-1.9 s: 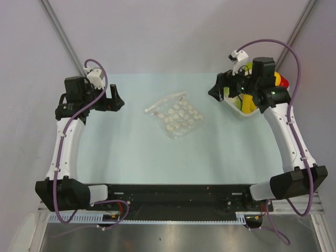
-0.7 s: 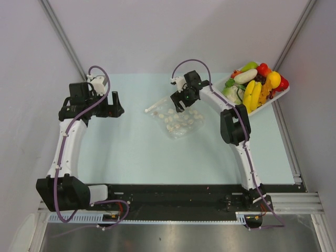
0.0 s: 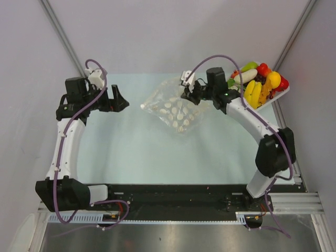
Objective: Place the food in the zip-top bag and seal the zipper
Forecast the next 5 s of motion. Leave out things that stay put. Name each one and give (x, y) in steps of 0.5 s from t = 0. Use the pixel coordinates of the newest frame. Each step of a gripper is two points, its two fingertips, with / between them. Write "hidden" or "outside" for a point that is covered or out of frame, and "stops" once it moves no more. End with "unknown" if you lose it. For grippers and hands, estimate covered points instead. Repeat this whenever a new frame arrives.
clear dotted zip-top bag: (176, 106) (170, 118) (166, 122) (166, 125) (165, 127) (164, 128) (149, 131) (147, 131) (168, 133) (135, 115) (159, 131)
left gripper: (114, 85)/(129, 104) (120, 94)/(139, 113) (128, 100)/(146, 120) (127, 101)/(146, 122) (127, 103)/(146, 124) (139, 118)/(146, 125) (141, 128)/(142, 129) (144, 130)/(145, 131) (168, 129)/(169, 131) (135, 115)/(136, 116) (167, 125)/(168, 126)
right gripper: (181, 96)/(182, 98) (175, 109)/(176, 110) (170, 113)/(171, 114) (169, 115)/(170, 116) (168, 117)/(169, 118) (167, 117)/(167, 118) (157, 116)/(154, 133) (162, 109)/(157, 141) (186, 130)/(201, 134) (182, 120)/(198, 124) (173, 125)/(187, 126)

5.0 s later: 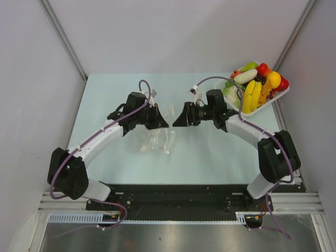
clear dotted zip-top bag: (160, 131) (168, 124) stops
left gripper: (168, 125)/(169, 127) (157, 117)/(158, 118) (159, 117)/(160, 119) (162, 117)/(163, 119) (164, 118)/(165, 120) (167, 118)/(168, 120) stops
right gripper: (173, 125)/(186, 126) (179, 127)/(182, 128) (199, 116)/(203, 118) (219, 105)/(223, 109) (238, 94)/(244, 99) (258, 83)/(264, 89) (266, 79)/(273, 86) (264, 80)/(272, 88) (262, 81)/(271, 90) (262, 83)/(270, 92) (264, 86)/(271, 92)

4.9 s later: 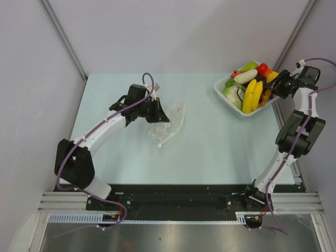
clear dotted zip-top bag: (167, 124) (167, 124) (167, 124) (167, 124) (167, 124) (169, 122) (176, 120) (181, 120) (181, 121) stops
orange-brown ginger root: (266, 95) (266, 95) (265, 95) (265, 96) (266, 95) (274, 66) (243, 59) (199, 87) (186, 106) (186, 112) (178, 126)
left gripper: (169, 120)/(170, 121) (169, 120)/(170, 121) (169, 120)/(170, 121) (169, 120)/(170, 121) (169, 120)/(170, 121) (169, 118)/(170, 120) (175, 116)/(176, 118) (179, 115)/(179, 116) (179, 114)/(179, 116) (178, 113)/(179, 115) (178, 110)/(179, 112)
right gripper: (264, 86)/(271, 92) (266, 85)/(271, 91) (267, 85)/(270, 90) (269, 87)/(271, 91) (270, 88)/(272, 91) (275, 64)/(277, 66) (245, 57)/(247, 59) (202, 83)/(203, 85) (188, 101)/(190, 103) (187, 105)/(191, 108) (195, 98)/(206, 104)

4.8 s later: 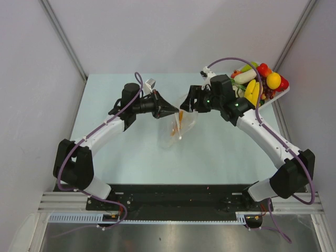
orange-brown ginger root: (177, 124) (178, 130) (178, 133) (178, 132) (177, 133) (177, 133) (177, 133) (177, 134) (177, 135) (175, 136) (173, 137)
yellow lemon: (274, 80) (274, 80) (274, 80) (274, 80) (274, 80) (275, 78) (271, 59) (211, 88) (184, 112) (181, 122) (178, 127)
right gripper: (180, 107)/(191, 112) (230, 77)/(239, 85) (262, 70)/(270, 78) (269, 84)/(277, 90) (266, 82)/(273, 89) (268, 80)/(276, 85) (264, 63)/(277, 73) (208, 94)/(226, 100) (181, 116)/(197, 119) (202, 89)/(217, 97) (218, 74)/(231, 84)

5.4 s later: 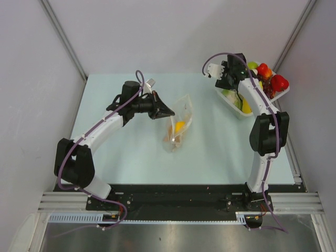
white radish with green leaves: (243, 78) (243, 78) (242, 77) (238, 73) (217, 56) (208, 110) (202, 160) (206, 167) (207, 164) (199, 135) (188, 106)
right gripper: (220, 84)/(232, 90) (223, 87)/(233, 91) (223, 84)/(231, 88) (220, 78)/(229, 83) (211, 60)/(223, 71) (206, 91)/(221, 98) (202, 128)/(218, 131) (200, 173)/(216, 169) (195, 173)/(215, 170) (194, 134)/(202, 140) (184, 98)/(183, 113)

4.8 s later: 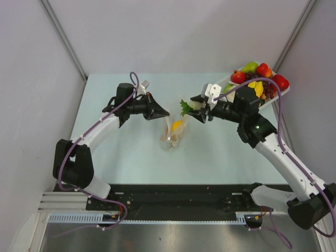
white radish with green leaves: (194, 107) (181, 106) (176, 112) (173, 120) stops
red pomegranate: (237, 77) (237, 77) (237, 77) (237, 77) (237, 77) (237, 77) (237, 77) (228, 66) (180, 99) (177, 124) (182, 121)
right gripper: (191, 99)/(188, 113) (176, 96)/(176, 113) (195, 87)/(199, 95) (219, 77)/(228, 74) (232, 78)/(242, 77) (231, 82)/(243, 80) (233, 81)/(243, 80) (225, 69)/(234, 71) (181, 103)/(197, 108) (178, 126)/(191, 126) (189, 111)/(203, 112)

